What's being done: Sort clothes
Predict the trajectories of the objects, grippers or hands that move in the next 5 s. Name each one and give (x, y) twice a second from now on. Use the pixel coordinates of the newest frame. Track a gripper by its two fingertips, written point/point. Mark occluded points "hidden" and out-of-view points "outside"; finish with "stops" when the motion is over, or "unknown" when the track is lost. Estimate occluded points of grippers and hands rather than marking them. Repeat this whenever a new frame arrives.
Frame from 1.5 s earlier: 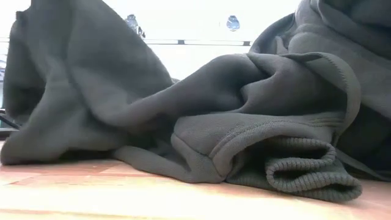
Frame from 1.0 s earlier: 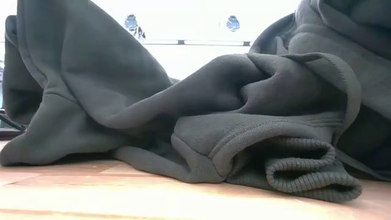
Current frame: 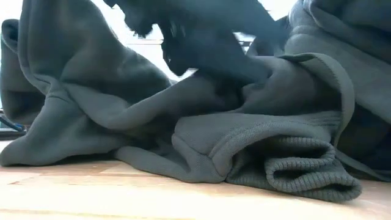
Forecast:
dark gray-green hoodie: (226, 102) (227, 103) (229, 104) (228, 97) (214, 82) (189, 89) (189, 98) (189, 101) (186, 89) (146, 89) (122, 91)
left gripper: (268, 77)/(286, 49) (243, 115)/(256, 95) (218, 154)/(227, 142) (202, 104)/(210, 97) outside outside outside outside outside outside outside
right gripper: outside outside outside outside outside outside outside (334, 26)/(340, 32) (328, 60)/(369, 59) (317, 62)/(351, 62) (318, 56)/(339, 58)

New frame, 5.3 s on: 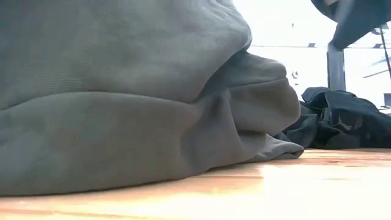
dark gray-green hoodie: (122, 95) (122, 93) (120, 93) (119, 90) (119, 83) (119, 81) (119, 83) (130, 82) (171, 71) (168, 69) (150, 32)
right gripper: (330, 45)/(338, 49) (293, 95)/(324, 117) (261, 86)/(269, 96) outside outside (323, 71)/(339, 68) (269, 86)/(284, 87) (246, 98)/(254, 105) outside outside outside

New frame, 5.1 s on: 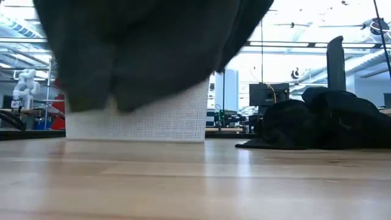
dark gray-green hoodie: (147, 24) (166, 76) (179, 99) (177, 112) (174, 119) stops
right gripper: outside outside outside outside (365, 65)/(372, 68) (358, 74)/(366, 77) (345, 90)/(355, 94) (332, 107)/(344, 111) (328, 112)/(341, 116) (329, 108)/(340, 111) (327, 101)/(333, 105)

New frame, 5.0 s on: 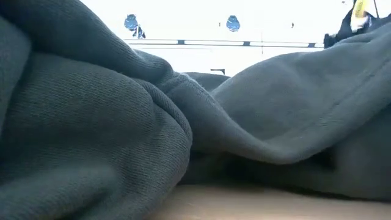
dark gray-green hoodie: (174, 120) (164, 106) (107, 101) (99, 101) (110, 106) (125, 113) (177, 113) (192, 110) stops

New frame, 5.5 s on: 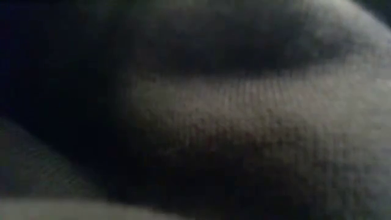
dark gray-green hoodie: (195, 110) (195, 110) (195, 110) (195, 110) (195, 110) (195, 109) (194, 108) (192, 106) (188, 101) (182, 37) hidden

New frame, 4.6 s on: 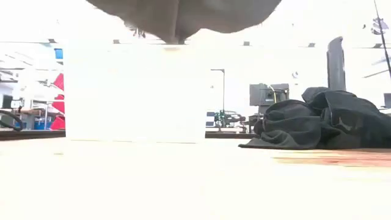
dark gray-green hoodie: (180, 6) hidden (158, 37) (152, 61) (147, 84) (138, 92) (144, 92) (148, 90) (148, 87) (148, 89) (147, 93)
white perforated laundry basket: (137, 94) (137, 94) (137, 94) (137, 94) (137, 94) (132, 93) (141, 93) (146, 93) stops
left gripper: outside outside outside outside (119, 70)/(123, 68) (123, 86)/(128, 84) (127, 81)/(134, 79) (123, 72)/(134, 70) (116, 59)/(128, 57) (121, 56)/(131, 53) (133, 63)/(144, 60)
right gripper: outside outside (180, 18)/(185, 20) (171, 42)/(177, 44) (163, 66)/(168, 68) (165, 80)/(170, 82) (171, 80)/(179, 82) (175, 73)/(187, 76) (179, 58)/(197, 61) (190, 43)/(208, 48) (205, 23)/(217, 34)

